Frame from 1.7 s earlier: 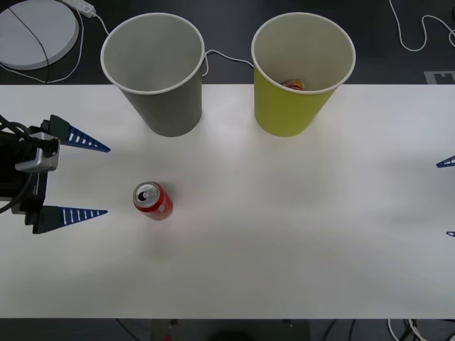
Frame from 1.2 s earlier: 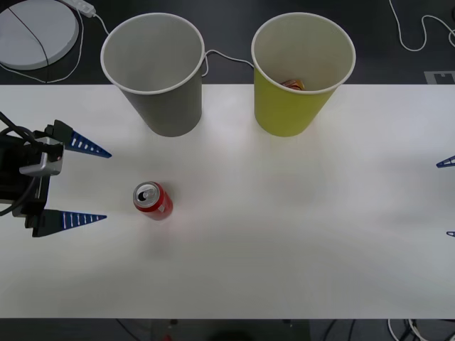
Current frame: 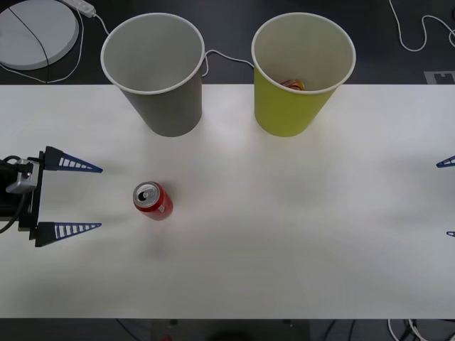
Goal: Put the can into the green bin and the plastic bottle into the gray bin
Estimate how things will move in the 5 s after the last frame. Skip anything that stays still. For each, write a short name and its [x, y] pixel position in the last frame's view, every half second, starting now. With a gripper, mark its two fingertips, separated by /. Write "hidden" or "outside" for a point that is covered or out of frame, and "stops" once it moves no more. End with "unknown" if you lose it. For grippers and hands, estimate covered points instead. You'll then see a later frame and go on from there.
red soda can: [153, 201] [153, 201] [153, 201] [153, 201] [153, 201] [153, 201] [155, 200] [150, 195] [129, 179] [110, 164] [106, 154]
robot's left gripper: [100, 224]/[102, 174] [108, 229]/[108, 182] [125, 229]/[122, 185] [145, 228]/[139, 185] [163, 224]/[155, 182] [173, 220]/[165, 178] [172, 207]/[169, 191] [168, 200]/[166, 190] [144, 184]/[143, 174] [126, 170]/[125, 160] [125, 163]/[124, 152]

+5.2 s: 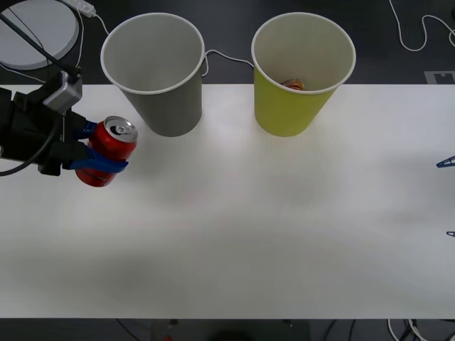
red soda can: [107, 151] [114, 130] [153, 94] [224, 47] [291, 21] [314, 33] [308, 66] [304, 92] stops
robot's left gripper: [128, 159]/[126, 149] [137, 139]/[134, 128] [174, 106]/[170, 95] [237, 60]/[231, 50] [318, 25]/[309, 17] [343, 12]/[332, 5] [357, 11]/outside [363, 15]/outside [310, 10]/outside [244, 53]/[228, 14] [184, 86]/[174, 42]

